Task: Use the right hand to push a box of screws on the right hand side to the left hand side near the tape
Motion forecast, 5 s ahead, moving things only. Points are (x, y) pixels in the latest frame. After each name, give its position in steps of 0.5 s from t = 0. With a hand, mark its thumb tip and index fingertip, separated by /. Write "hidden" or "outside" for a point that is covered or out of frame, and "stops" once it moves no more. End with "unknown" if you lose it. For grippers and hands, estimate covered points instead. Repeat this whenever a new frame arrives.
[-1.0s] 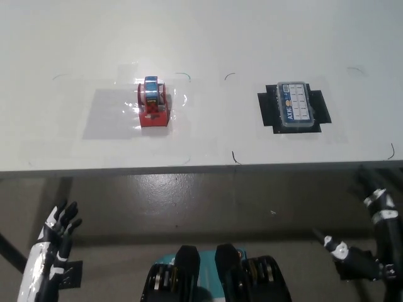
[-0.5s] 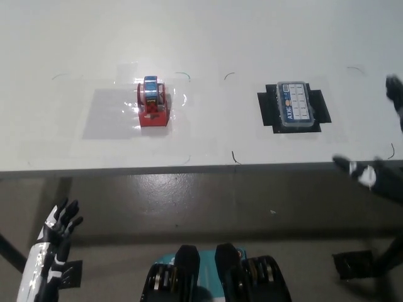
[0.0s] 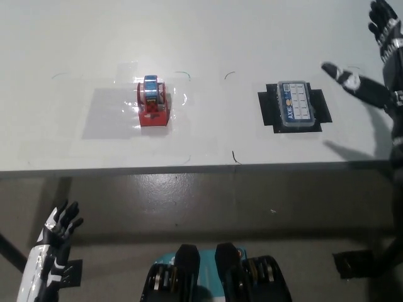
clear plastic box of screws: (295, 104) (295, 104) (295, 104) (291, 104) (277, 106) (249, 110) (216, 115) (192, 121) (180, 123) (172, 126) (172, 126)
red tape dispenser: (152, 102) (152, 102) (152, 102) (152, 102) (152, 102) (152, 102) (152, 102) (150, 102) (144, 101) (140, 101) (140, 101)
left hand: (67, 244)/(65, 201) (69, 247)/(67, 201) (70, 244)/(68, 196) (69, 241)/(68, 194) (68, 236)/(67, 189) (67, 230)/(66, 182) (67, 224)/(63, 175) (66, 219)/(61, 170) (66, 215)/(61, 166) (65, 213)/(60, 163) (59, 213)/(54, 162)
right hand: (323, 65)/(378, 0) (301, 53)/(341, 17) (310, 67)/(344, 56) (303, 76)/(333, 70) (278, 78)/(306, 73) (252, 80)/(278, 76) (222, 82)/(246, 82) (199, 86)/(224, 86) (192, 85)/(215, 90) (185, 89)/(213, 94) (244, 59)/(290, 48)

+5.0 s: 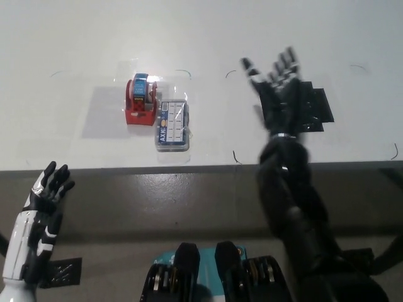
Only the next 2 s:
left hand: (59, 213)/(54, 162) (59, 213)/(55, 163) (60, 195)/(58, 145) (60, 185)/(59, 136) (65, 201)/(61, 156)
right hand: (244, 59)/(290, 48) (331, 83)/(390, 63) (364, 169)/(401, 131) (330, 219)/(373, 156) (311, 232)/(350, 170)

